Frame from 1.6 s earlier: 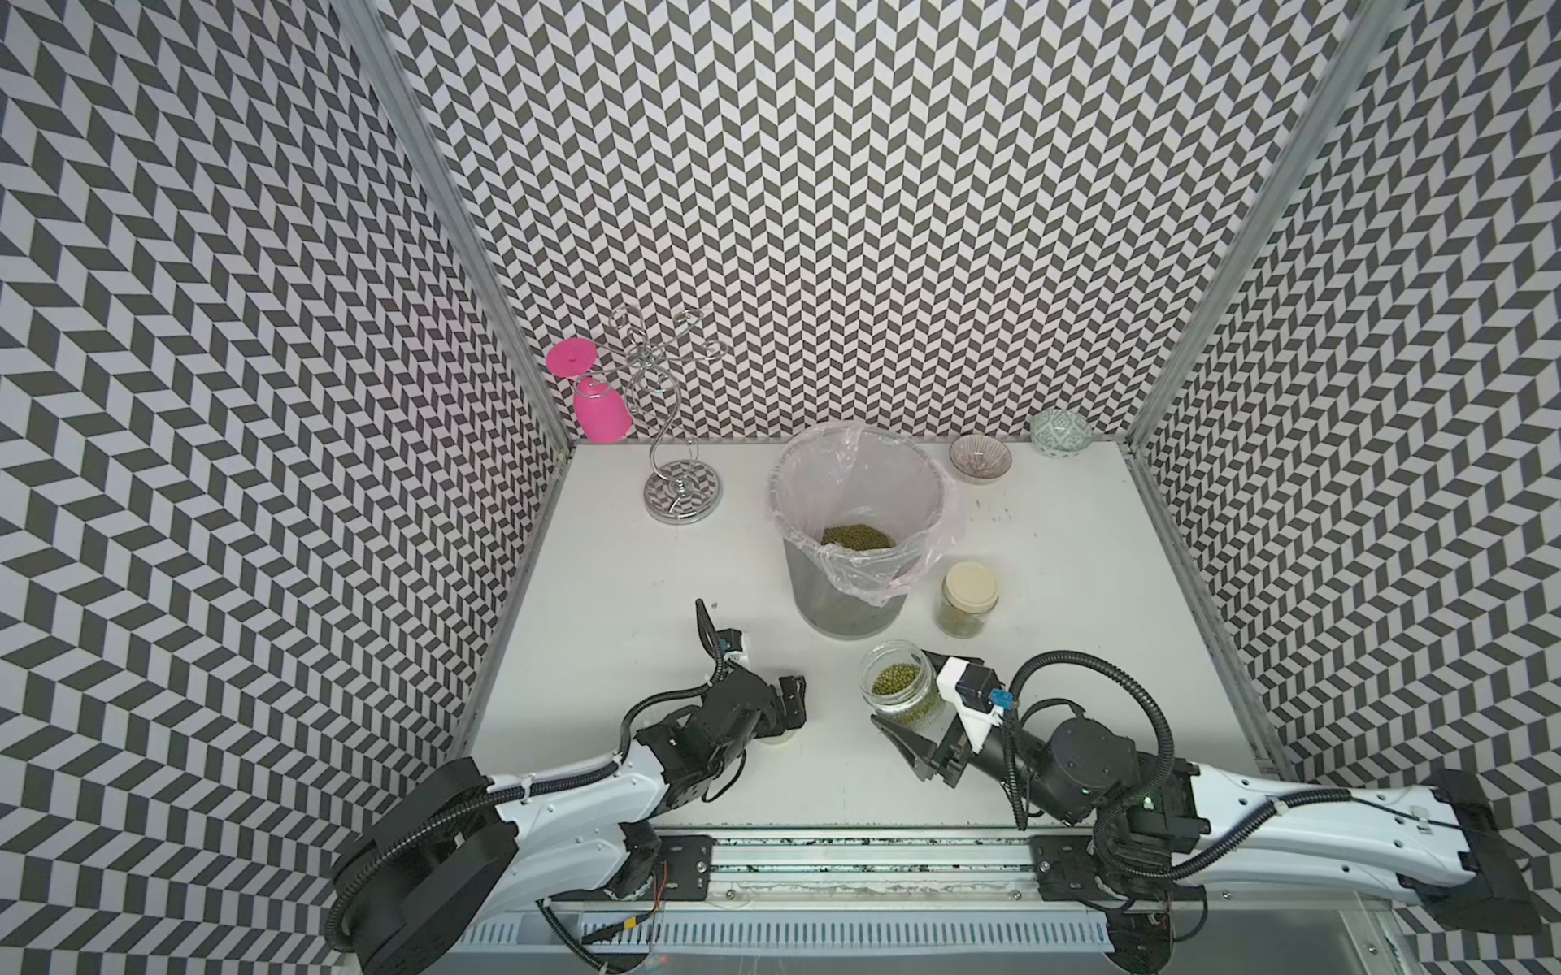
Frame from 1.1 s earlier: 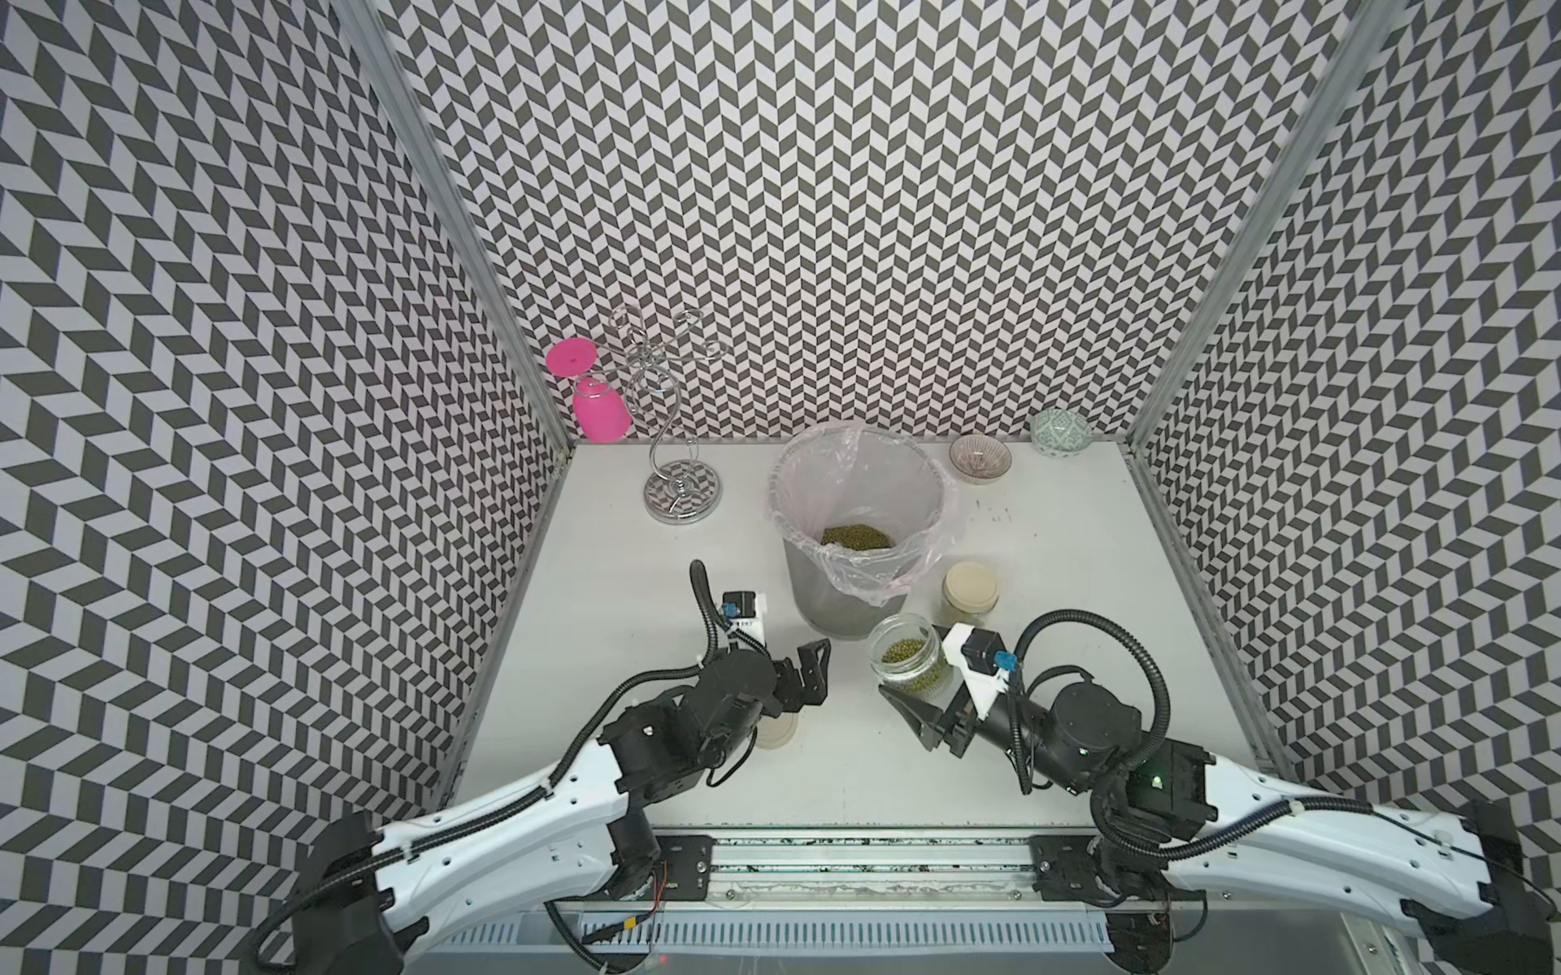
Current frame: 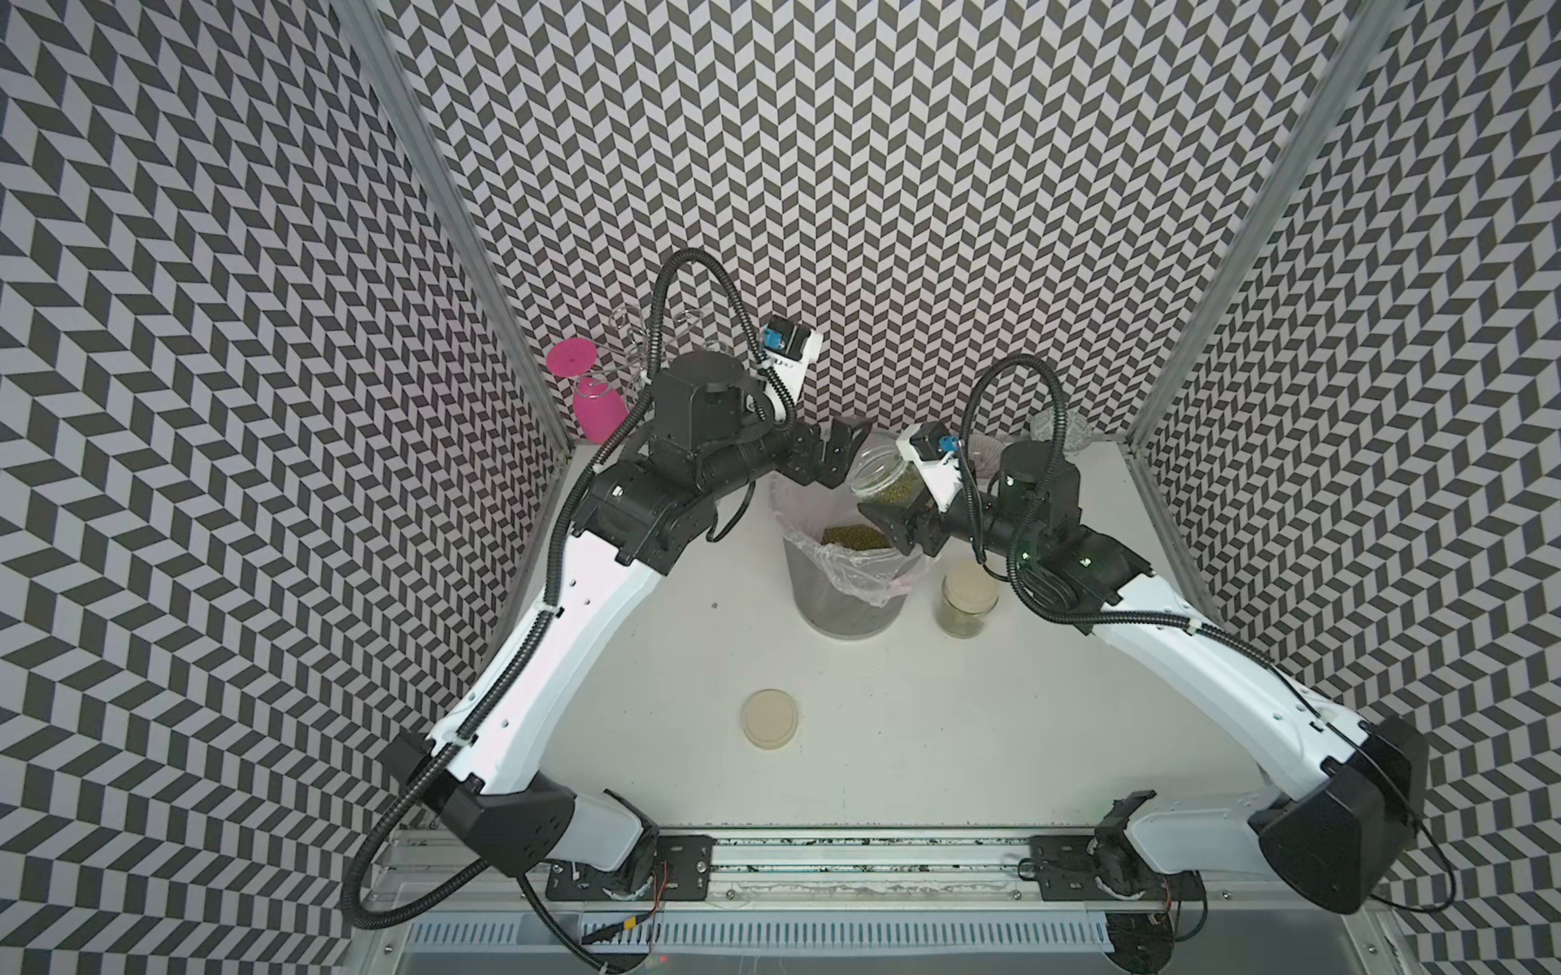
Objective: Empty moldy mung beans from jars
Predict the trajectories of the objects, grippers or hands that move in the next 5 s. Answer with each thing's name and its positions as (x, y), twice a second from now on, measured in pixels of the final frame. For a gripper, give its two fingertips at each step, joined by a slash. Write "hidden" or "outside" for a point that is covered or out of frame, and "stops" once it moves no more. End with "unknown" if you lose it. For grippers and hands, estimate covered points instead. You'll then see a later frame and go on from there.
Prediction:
open glass jar: (890, 485) (887, 490) (884, 495) (880, 497) (876, 496) (875, 493) (873, 495) (873, 495) (873, 495) (867, 475) (850, 441)
robot's left gripper: (800, 392)/(866, 423) (815, 399)/(848, 436) (840, 435)/(858, 468) (867, 464)/(884, 493) (864, 470)/(882, 491) (872, 477)/(884, 491) (874, 477)/(888, 493) (888, 488)/(890, 492) (888, 485)/(890, 488) (871, 474)/(873, 476) (863, 451)/(865, 452)
robot's right gripper: (862, 503)/(898, 459) (862, 493)/(890, 449) (857, 502)/(882, 457) (853, 509)/(876, 464) (858, 504)/(887, 457) (864, 503)/(896, 455) (859, 504)/(891, 454) (856, 510)/(887, 459) (856, 507)/(887, 456) (852, 484)/(899, 419) (889, 431)/(944, 394)

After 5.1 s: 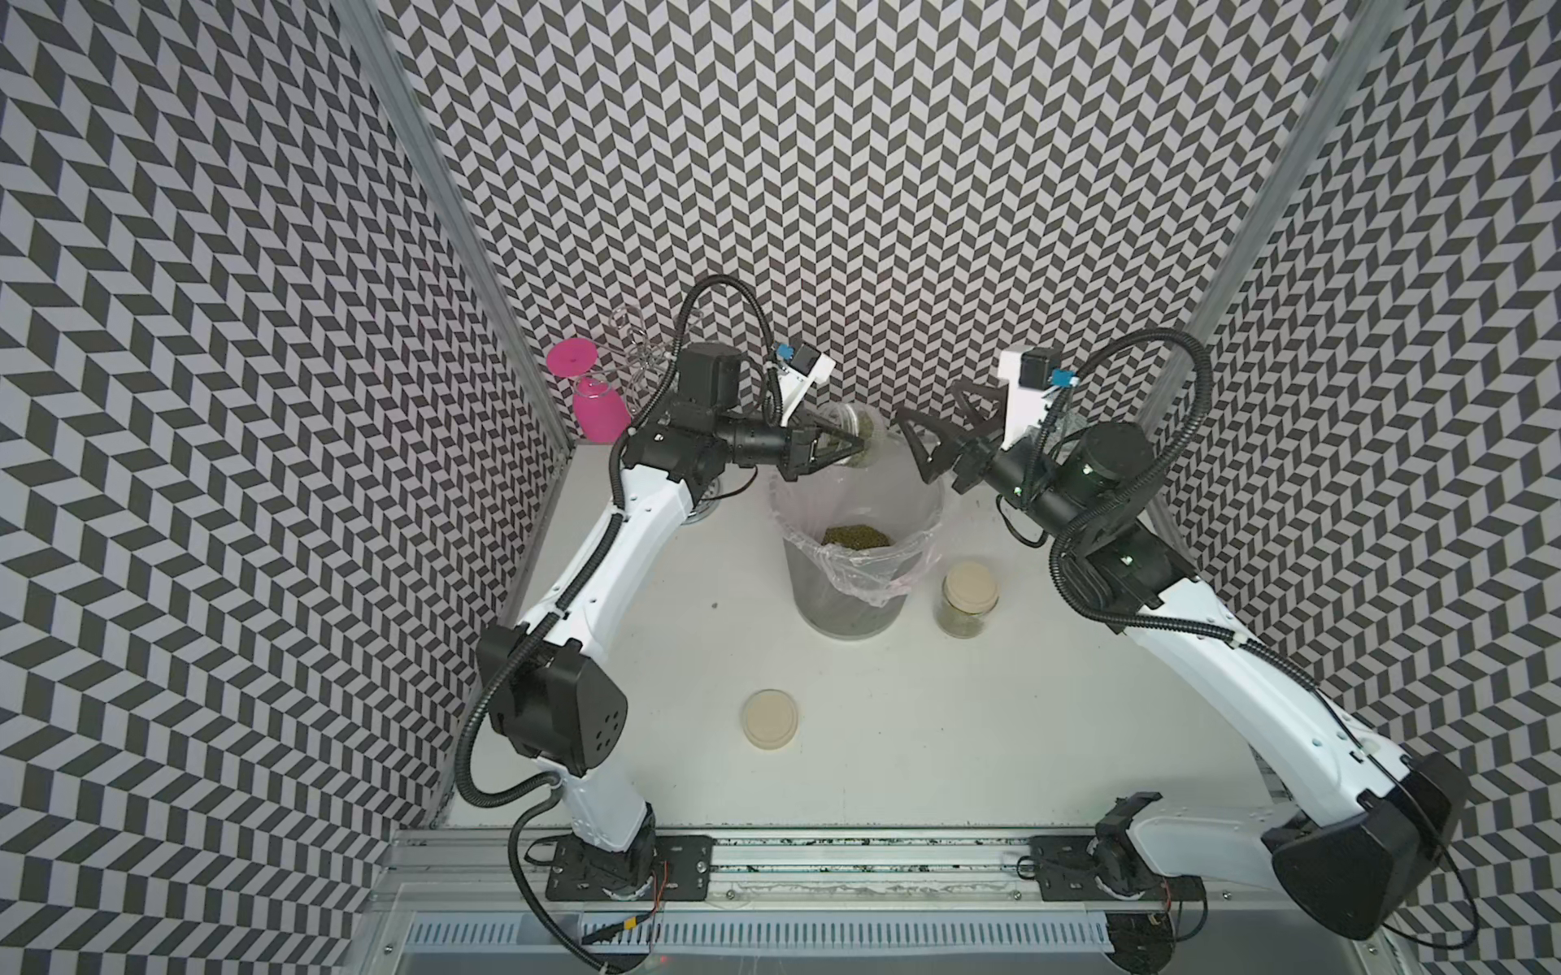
open glass jar: (846, 434) (855, 430) (863, 427) (881, 450) (883, 453) (886, 452) (892, 452) (890, 453) (881, 453) (855, 466) (834, 485)
robot's left gripper: (861, 442)/(863, 444) (866, 428)/(867, 431) (870, 433)/(871, 436) (895, 455)/(895, 457) (895, 463)/(896, 465) (885, 452)/(898, 478) (841, 449)/(870, 474) (769, 479)/(807, 482) (764, 490)/(803, 491) (755, 497)/(795, 499) (749, 506)/(791, 509)
robot's right gripper: (900, 410)/(951, 386) (911, 400)/(911, 428) (890, 414)/(874, 452) (892, 411)/(876, 452) (891, 415)/(880, 451) (890, 415)/(881, 449) (892, 417)/(889, 450) (865, 425)/(879, 452) (847, 428)/(878, 440) (809, 457)/(855, 448) (802, 471)/(853, 443)

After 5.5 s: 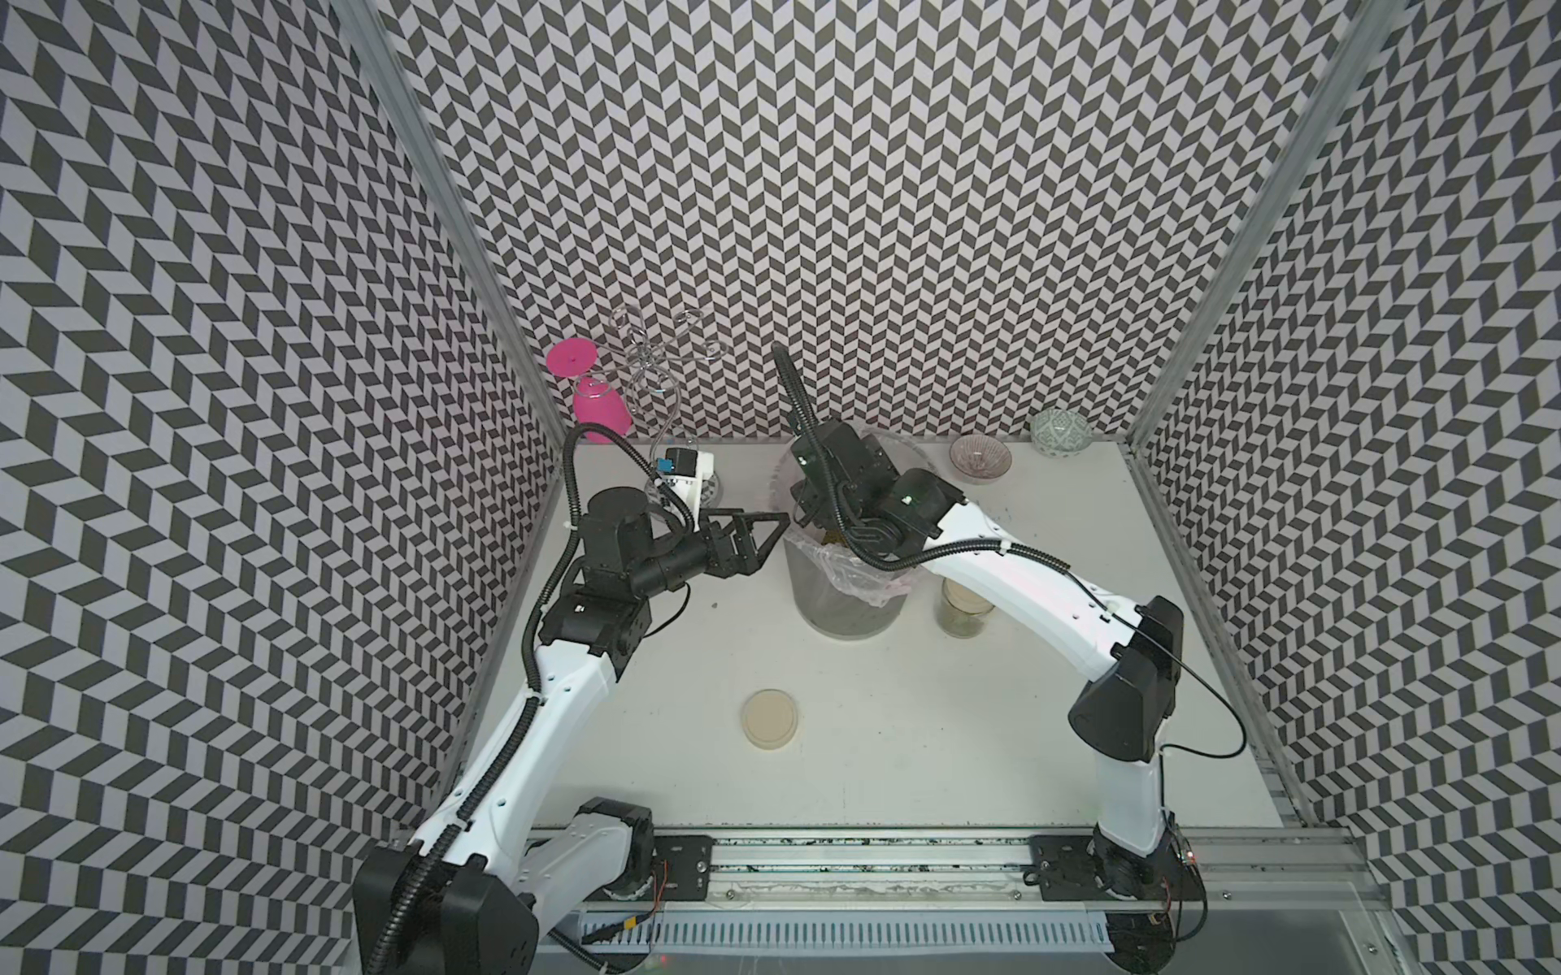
open glass jar: (827, 492) (877, 470) (937, 454) (921, 508) (928, 514) (923, 520) (919, 522) (905, 520) (876, 517) (756, 543) (726, 604)
robot's left gripper: (745, 513)/(787, 518) (741, 516)/(784, 523) (760, 517)/(799, 531) (845, 529)/(887, 574) (896, 526)/(950, 582) (896, 516)/(942, 558) (930, 532)/(940, 543) (937, 535)/(942, 541) (897, 525)/(904, 530) (749, 524)/(756, 524) (751, 607)/(757, 606)
robot's right gripper: (814, 481)/(862, 449) (813, 484)/(863, 453) (908, 431)/(942, 436) (922, 477)/(913, 486) (926, 482)/(909, 490) (913, 494)/(894, 505) (904, 496)/(884, 510) (908, 492)/(884, 510) (915, 498)/(893, 508) (948, 485)/(947, 484) (944, 511)/(967, 508)

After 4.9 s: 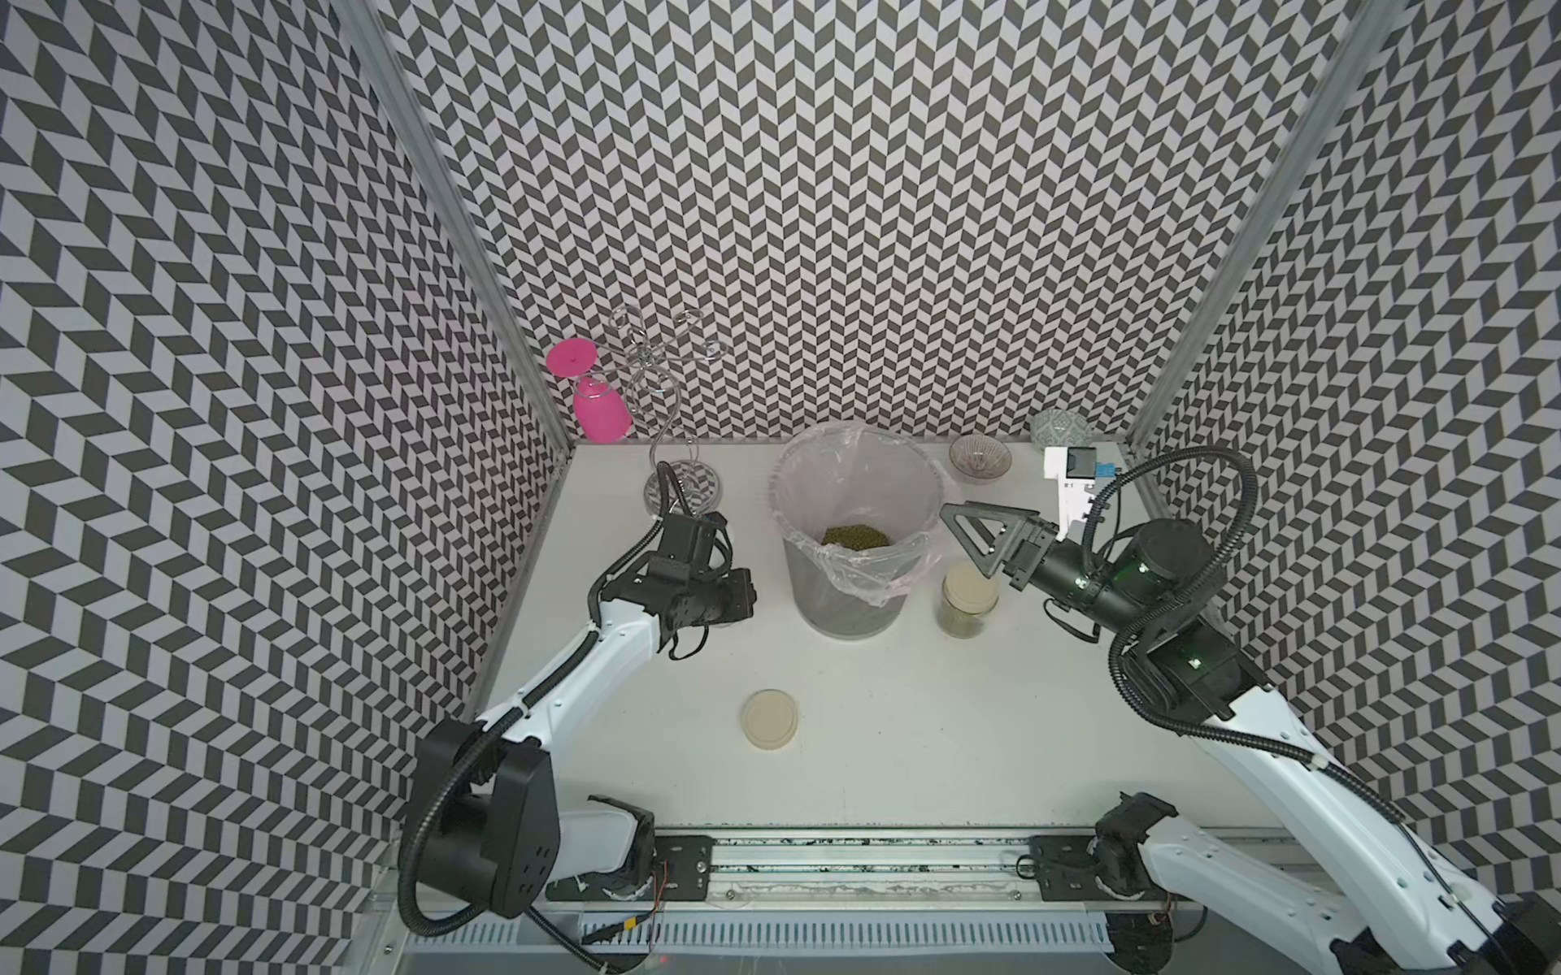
bean jar with beige lid: (966, 597) (966, 597) (966, 597) (966, 597) (966, 597) (966, 597) (966, 597) (966, 597) (967, 613) (963, 641) (949, 682)
robot's left gripper: (748, 597)/(754, 596) (760, 625)/(766, 624) (758, 621)/(777, 618) (737, 603)/(792, 597) (712, 566)/(776, 561) (718, 568)/(784, 567) (728, 573)/(792, 573) (731, 577)/(794, 578) (734, 580)/(797, 584) (796, 602)/(856, 630) (853, 687)/(902, 746)
robot's right gripper: (944, 507)/(964, 505) (947, 525)/(982, 517) (957, 550)/(1003, 543) (970, 569)/(1024, 564) (966, 570)/(1025, 569) (948, 585)/(1006, 581) (943, 577)/(990, 572) (938, 578)/(990, 572) (941, 581)/(987, 575) (941, 617)/(987, 611) (925, 658)/(968, 648)

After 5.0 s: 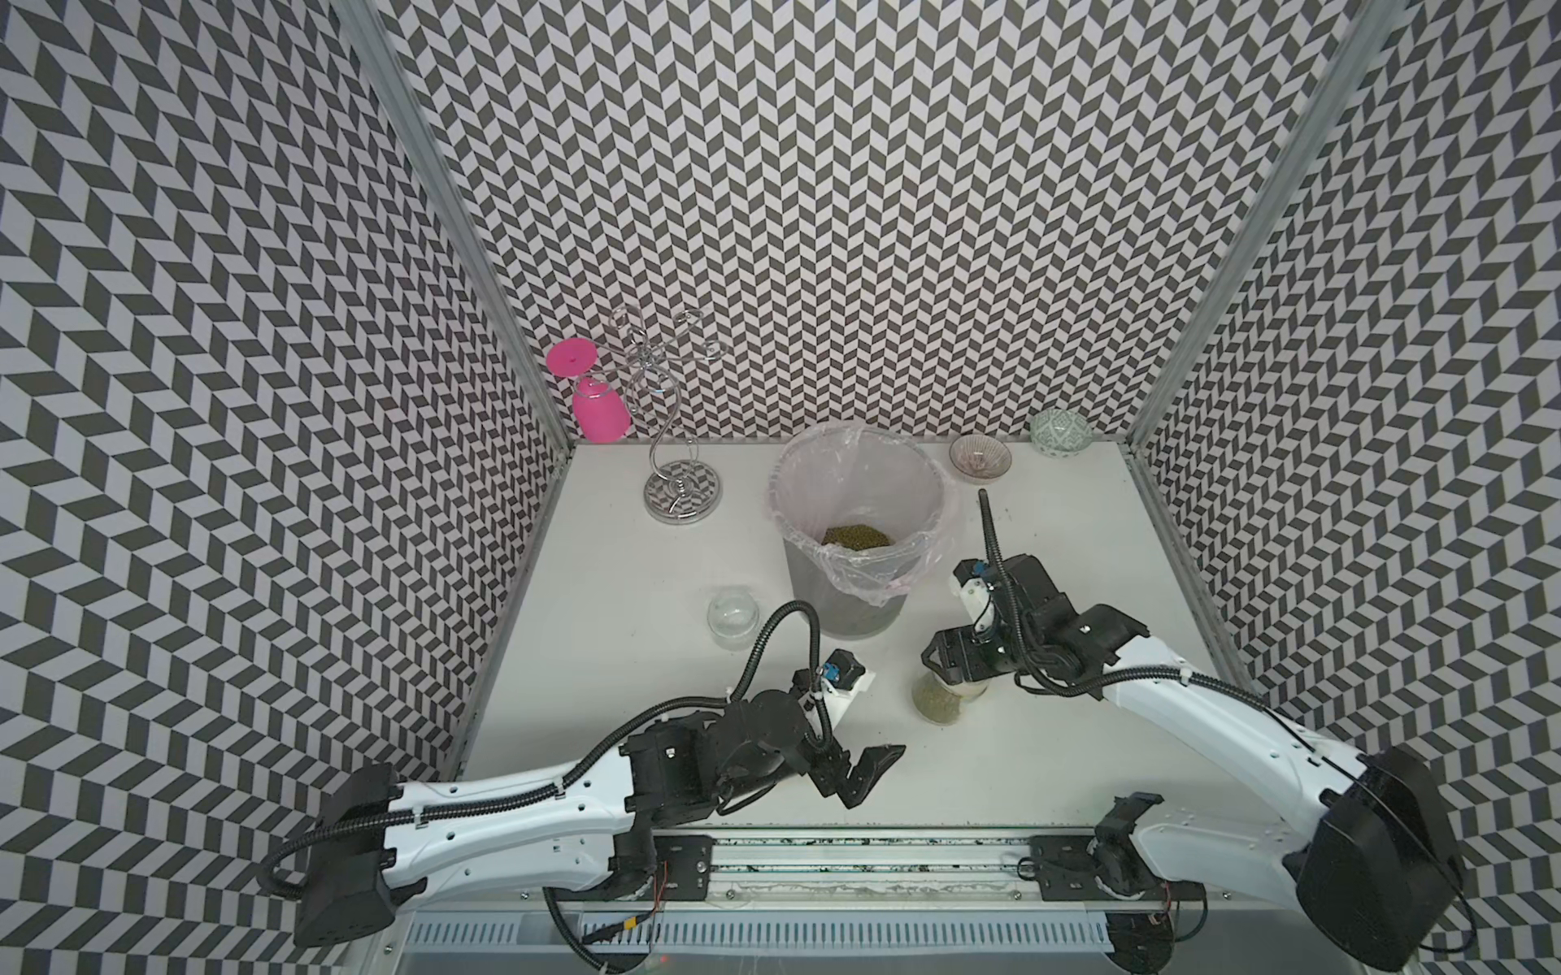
bean jar with beige lid: (949, 682) (933, 695) (917, 707) (915, 705) (910, 702) (897, 705) (893, 707) (898, 705) (900, 695) stops
robot's left gripper: (853, 687)/(902, 746) (876, 691)/(919, 757) (892, 678)/(936, 745) (899, 677)/(940, 745) (903, 679)/(935, 737) (895, 680)/(920, 739) (899, 692)/(917, 750) (897, 686)/(919, 745) (896, 665)/(927, 728) stops
robot's right gripper: (925, 658)/(968, 648) (913, 662)/(952, 653) (900, 673)/(934, 663) (897, 672)/(926, 662) (896, 669)/(922, 660) (889, 676)/(904, 655) (891, 694)/(894, 660) (887, 665)/(913, 633) (899, 667)/(935, 654) (900, 681)/(929, 673) (895, 672)/(925, 664)

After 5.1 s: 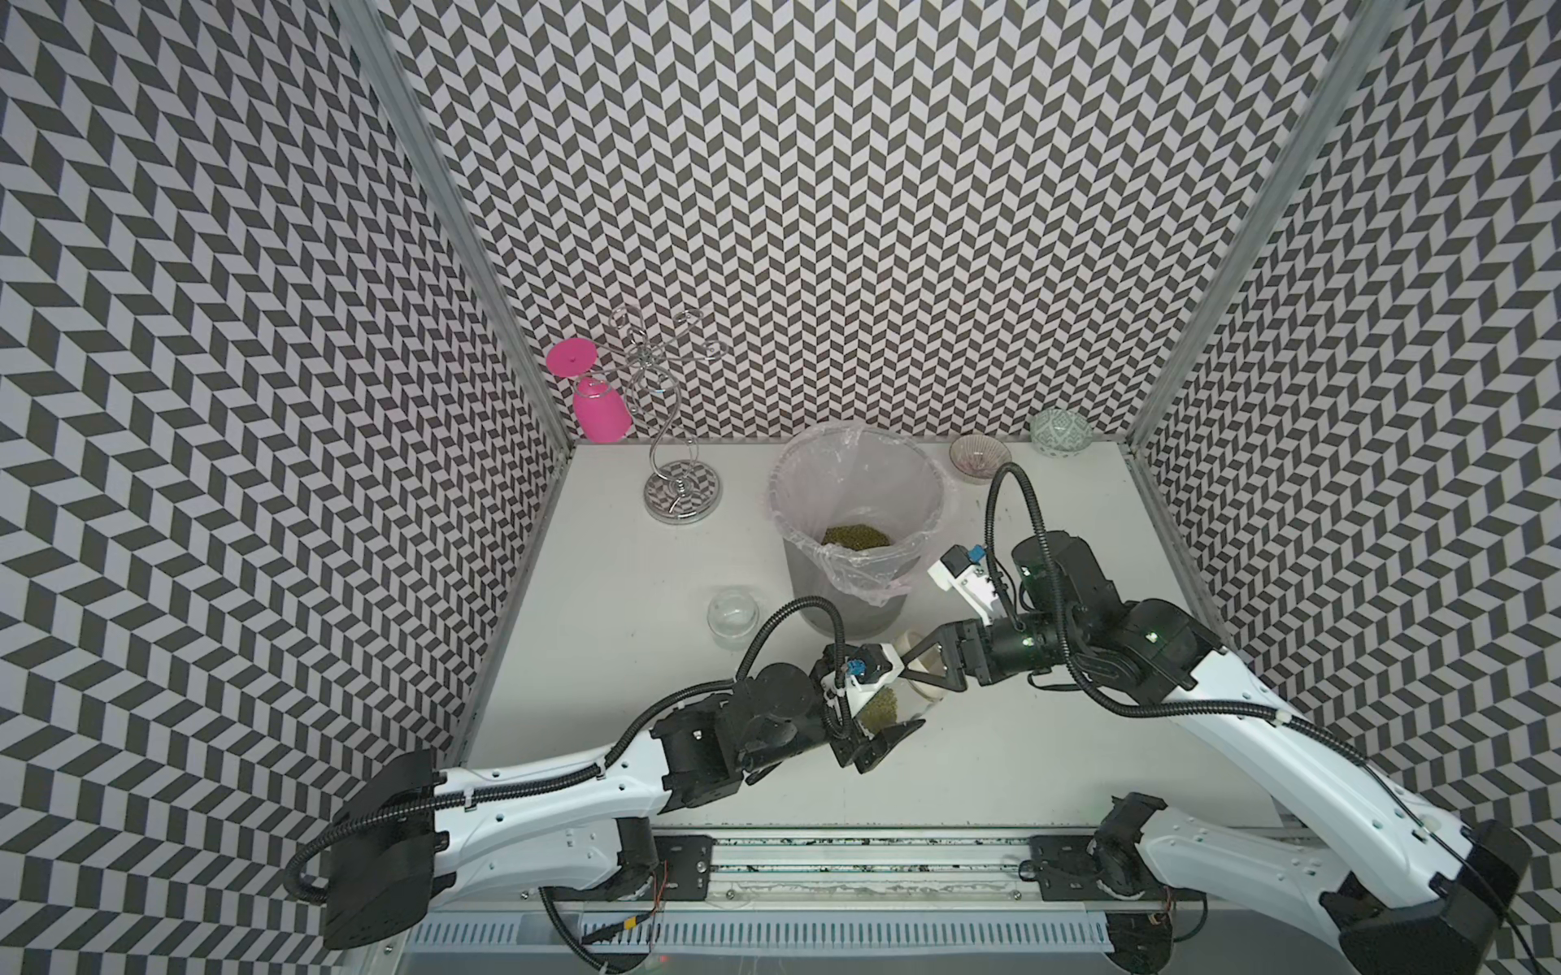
bean jar with beige lid: (895, 690) (898, 690) (871, 680) stops
robot's left gripper: (888, 659)/(922, 721) (891, 658)/(926, 718) (874, 663)/(902, 722) (869, 676)/(891, 738) (868, 665)/(892, 727) stops
robot's right gripper: (897, 670)/(924, 663) (900, 672)/(929, 661) (876, 680)/(895, 648) (869, 699)/(873, 651) (857, 701)/(876, 660) (848, 662)/(884, 646) (850, 662)/(885, 647) (858, 676)/(883, 646) (867, 693)/(879, 646) (855, 668)/(889, 634) (856, 670)/(897, 652)

